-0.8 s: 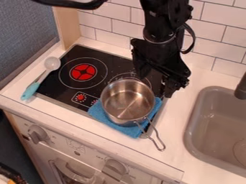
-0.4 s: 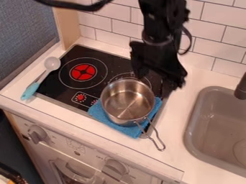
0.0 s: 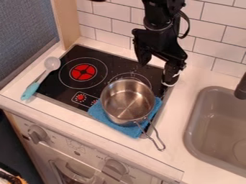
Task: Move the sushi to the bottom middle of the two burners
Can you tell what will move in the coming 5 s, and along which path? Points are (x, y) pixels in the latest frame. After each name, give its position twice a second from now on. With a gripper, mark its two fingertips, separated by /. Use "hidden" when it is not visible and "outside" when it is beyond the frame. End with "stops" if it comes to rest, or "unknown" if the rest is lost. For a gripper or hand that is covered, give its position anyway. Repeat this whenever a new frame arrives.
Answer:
sushi roll: (170, 76) (170, 76) (170, 76) (172, 79) (171, 81) (162, 68) (146, 45) (89, 63) (62, 80) (68, 85) (75, 89)
black robot gripper: (143, 65)/(168, 81) (156, 63)/(179, 76) (161, 71)/(182, 83) (164, 82)/(179, 90) (164, 85)/(177, 92) (155, 72)/(168, 79) (141, 50)/(153, 57) (82, 67)/(98, 73) (56, 84)/(71, 90) (61, 85)/(80, 93) (66, 86)/(88, 95)

